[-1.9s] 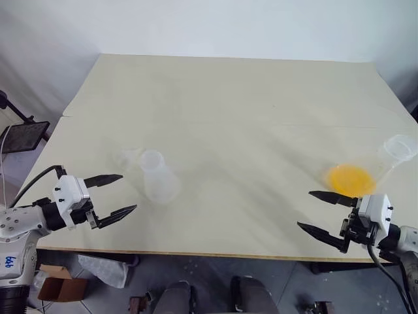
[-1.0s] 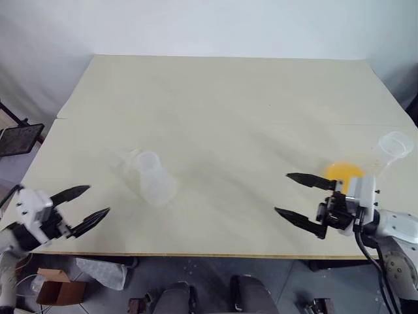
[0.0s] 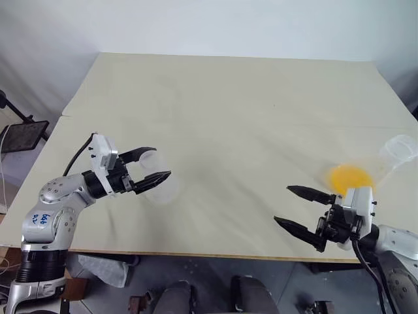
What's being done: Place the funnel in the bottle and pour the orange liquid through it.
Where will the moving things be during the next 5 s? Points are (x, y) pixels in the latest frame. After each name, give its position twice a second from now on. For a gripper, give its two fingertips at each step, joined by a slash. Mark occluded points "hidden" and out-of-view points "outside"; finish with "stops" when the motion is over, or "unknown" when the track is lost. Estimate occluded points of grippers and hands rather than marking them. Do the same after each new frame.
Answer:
frosted conical flask: (159, 179) (178, 173) (232, 167) (247, 162) stops
small clear funnel: (130, 157) (130, 157) (130, 157) (130, 157) (130, 157) (130, 157) (130, 157) (130, 157) (130, 157) (137, 153) (173, 138)
left gripper: (157, 149)/(172, 172) (176, 148)/(189, 166) (239, 146)/(247, 164) (259, 140)/(266, 168) (210, 142)/(221, 170) (142, 158)/(162, 179) (89, 177)/(117, 188) (117, 162)/(141, 171) (133, 157)/(151, 161) (143, 152)/(148, 154) (173, 138)/(175, 140)
right gripper: (286, 187)/(274, 217) (300, 187)/(282, 216) (324, 198)/(300, 223) (335, 199)/(305, 222) (319, 181)/(293, 205) (297, 165)/(277, 191) (279, 165)/(263, 194) (278, 169)/(262, 197) (281, 171)/(264, 199) (286, 175)/(267, 201) (301, 183)/(278, 207)

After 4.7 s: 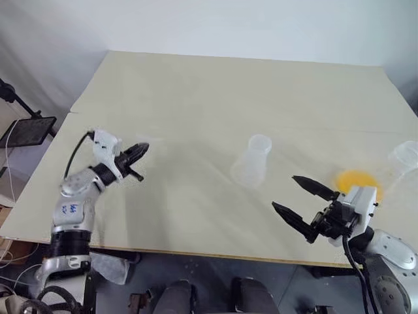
small clear funnel: (144, 143) (192, 134) (240, 124) (258, 134) stops
left gripper: (146, 143)/(149, 145) (191, 135)/(193, 137) (235, 127)/(236, 130) (254, 132)/(251, 142) (256, 116)/(248, 144) (235, 107)/(231, 144) (211, 126)/(214, 160) (198, 139)/(206, 171) (196, 142)/(205, 174) stops
right gripper: (292, 177)/(272, 202) (306, 187)/(282, 210) (321, 197)/(292, 218) (321, 195)/(292, 215) (328, 190)/(297, 209) (356, 187)/(323, 201) (395, 187)/(365, 192) (417, 177)/(384, 175) (416, 166)/(376, 163) (411, 147)/(370, 145) (404, 143)/(376, 141)

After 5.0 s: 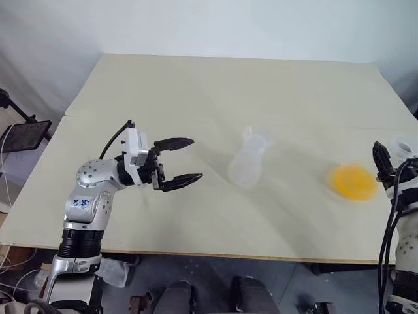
tall clear plastic carafe: (374, 167) (350, 154) (327, 142) (310, 135) (307, 125) (310, 115) (312, 109) (314, 103) (315, 100) (317, 97) (319, 95)
right gripper: (404, 143)/(376, 141) (374, 129)/(345, 128) (344, 114)/(314, 115) (318, 105)/(292, 114) (304, 94)/(283, 116) (286, 94)/(276, 127) (280, 93)/(274, 124) (276, 92)/(274, 122) (273, 95)/(273, 123) stops

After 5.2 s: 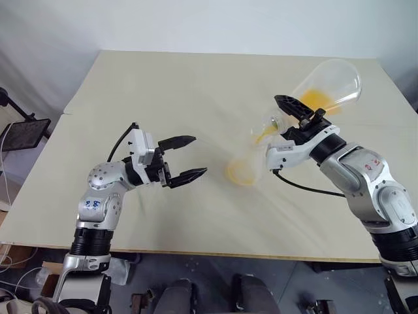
tall clear plastic carafe: (320, 95) (322, 91) (324, 87) (324, 86) (324, 84) (325, 83) (325, 81) (329, 77) (333, 82) (364, 107) (360, 141)
right gripper: (274, 97)/(276, 125) (276, 94)/(277, 122) (276, 92)/(278, 121) (276, 92)/(278, 120) (275, 91)/(278, 119) (275, 90)/(278, 119) (274, 90)/(278, 119) (276, 88)/(280, 117) (287, 80)/(285, 110) (372, 88)/(345, 93) (387, 114)/(356, 112)

